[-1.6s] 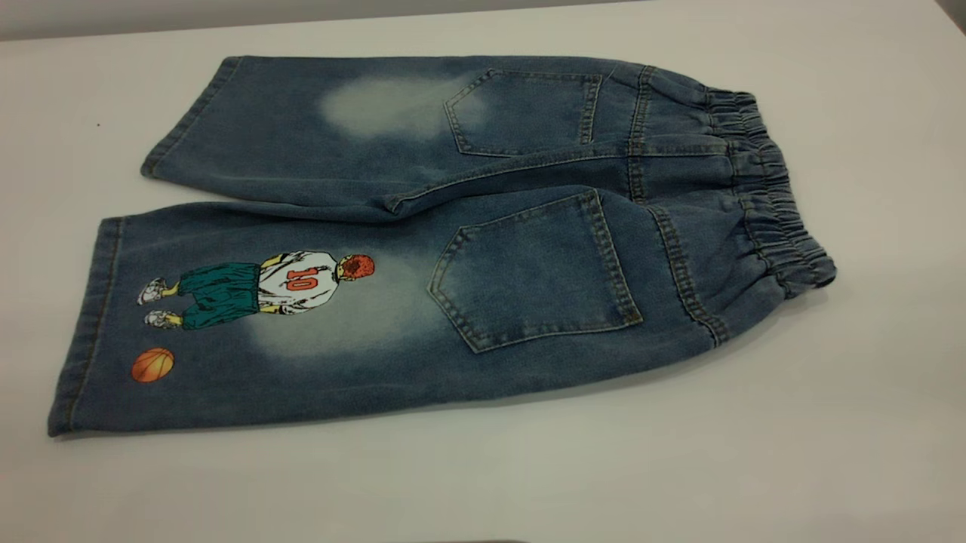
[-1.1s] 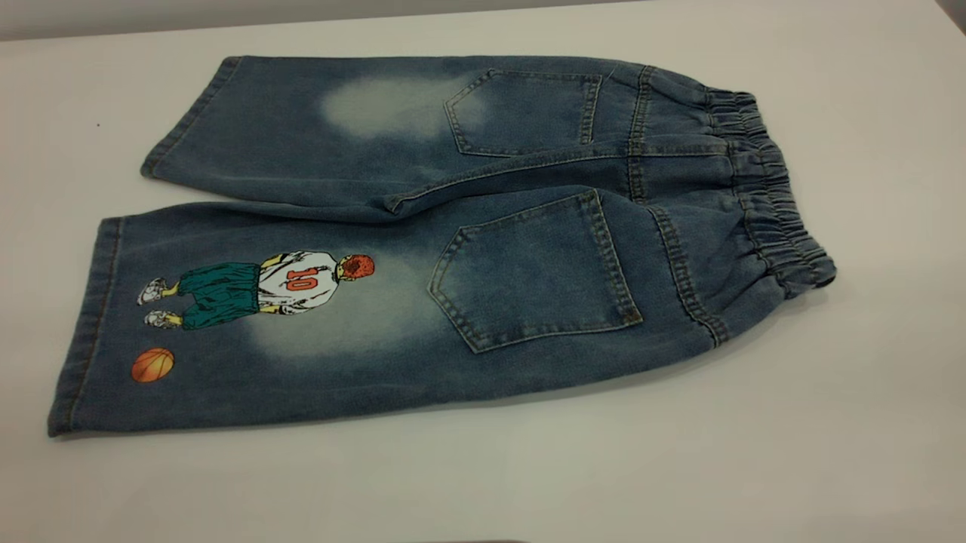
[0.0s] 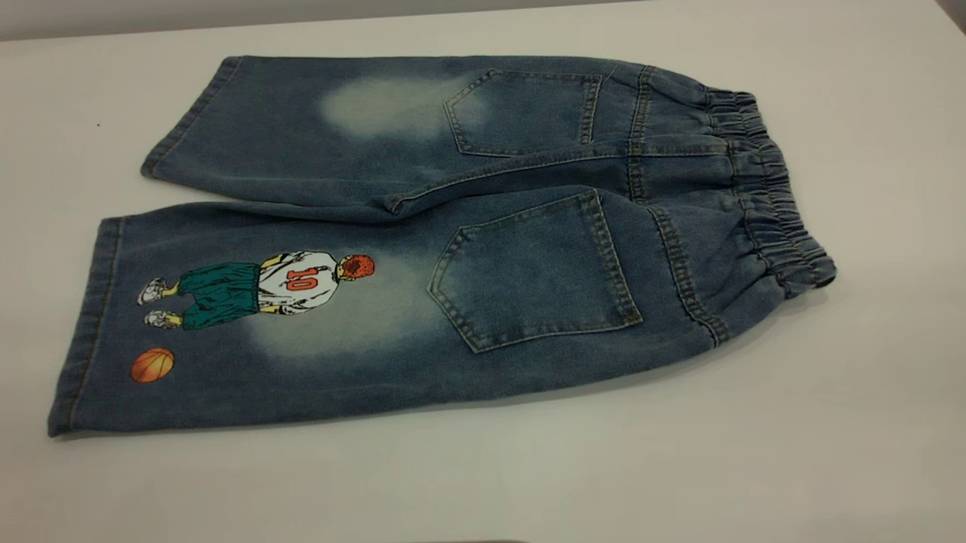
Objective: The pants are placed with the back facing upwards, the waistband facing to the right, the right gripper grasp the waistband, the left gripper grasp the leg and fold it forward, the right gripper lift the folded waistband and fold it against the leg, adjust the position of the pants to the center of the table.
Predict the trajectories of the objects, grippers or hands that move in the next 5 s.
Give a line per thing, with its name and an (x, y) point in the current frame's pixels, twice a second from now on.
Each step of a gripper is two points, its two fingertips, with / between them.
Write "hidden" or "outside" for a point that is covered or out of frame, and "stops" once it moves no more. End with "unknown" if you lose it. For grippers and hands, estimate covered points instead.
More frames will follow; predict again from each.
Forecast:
robot's left gripper: outside outside outside outside outside/(34, 52) outside/(32, 46) outside/(33, 45) outside/(33, 45) outside/(35, 49) outside/(54, 313) (28, 413)/(93, 402)
robot's right gripper: outside outside outside outside (812, 152)/(879, 197) (754, 235)/(810, 280) (741, 270)/(794, 313) (747, 253)/(795, 289) (763, 271)/(766, 273) stops

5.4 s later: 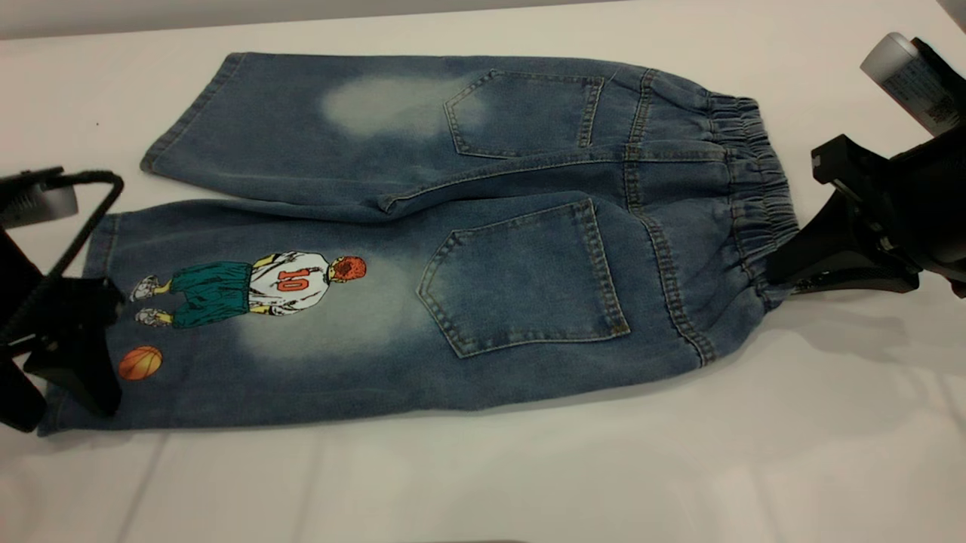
blue denim pants: (430, 238) (429, 240) (426, 244) (416, 152) (444, 113) (467, 106) (472, 94) (487, 91) stops
robot's left gripper: (35, 426)/(97, 419) (44, 446)/(89, 441) (48, 417)/(55, 416) outside (132, 42)/(138, 42) (231, 43)/(236, 43) (238, 37)/(243, 37) outside/(254, 6) (224, 74)/(275, 80) (263, 59)/(312, 61) (404, 94)/(452, 91)
robot's right gripper: (761, 279)/(765, 281) (761, 278)/(765, 281) (755, 277)/(758, 279) (756, 92)/(759, 95) (754, 22)/(757, 24) (745, 14)/(748, 15) (760, 20)/(764, 22) outside outside/(787, 20) (709, 39)/(756, 62) (597, 15)/(638, 36)

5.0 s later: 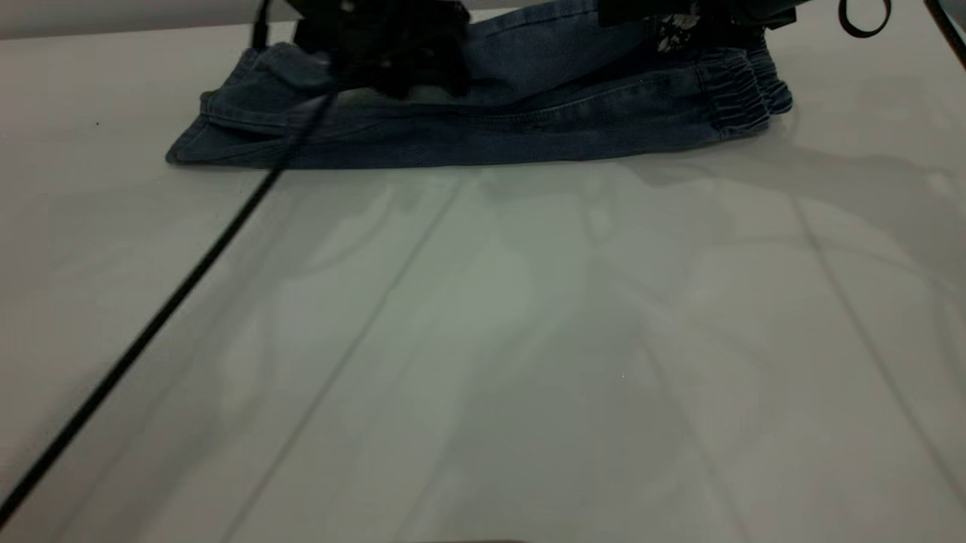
blue denim pants: (491, 89) (493, 86) (494, 86) (492, 86) (486, 88) (480, 89) (478, 90) (479, 92) (480, 93) (468, 94) (470, 96)
robot's left gripper: (411, 91)/(459, 89) outside (438, 56)/(483, 62) (438, 56)/(483, 62) (441, 102)/(485, 107) (442, 109)/(486, 114) (444, 108)/(487, 112) (450, 117)/(494, 121) (487, 109)/(531, 115) (298, 47)/(341, 55) (306, 135)/(345, 147)
robot's right gripper: (595, 15)/(636, 36) (690, 3)/(732, 29) (775, 69)/(820, 89) (741, 75)/(781, 89) (708, 62)/(739, 83) (698, 84)/(726, 102) (689, 104)/(693, 106) outside outside outside outside

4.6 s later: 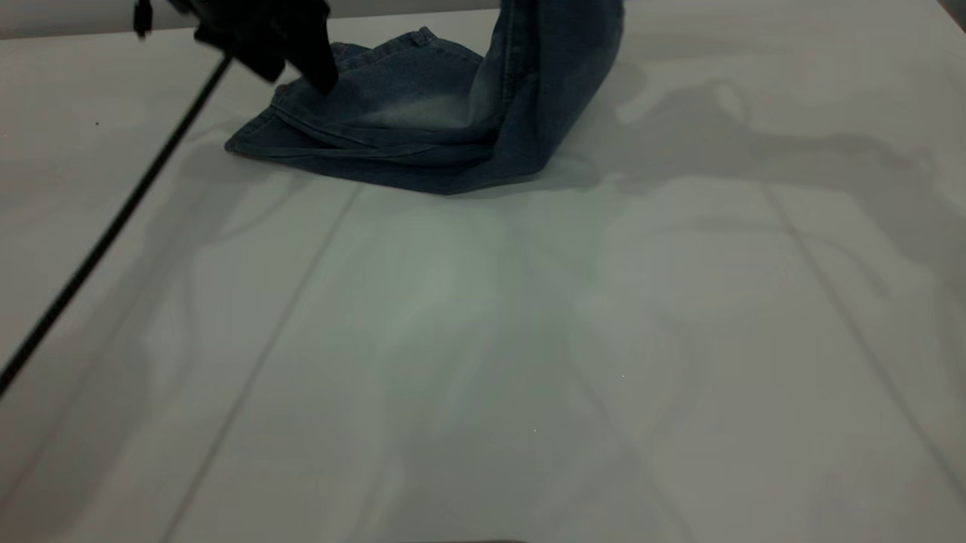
blue denim pants: (465, 94) (472, 96) (479, 99) (486, 102) (475, 104) (464, 105) (452, 105) (453, 112) (454, 107) stops
robot's left gripper: (290, 70)/(332, 79) (318, 136)/(358, 148) (405, 141)/(445, 154) outside outside outside (430, 77)/(440, 110) (458, 143)/(485, 170) (465, 82)/(502, 106) outside outside

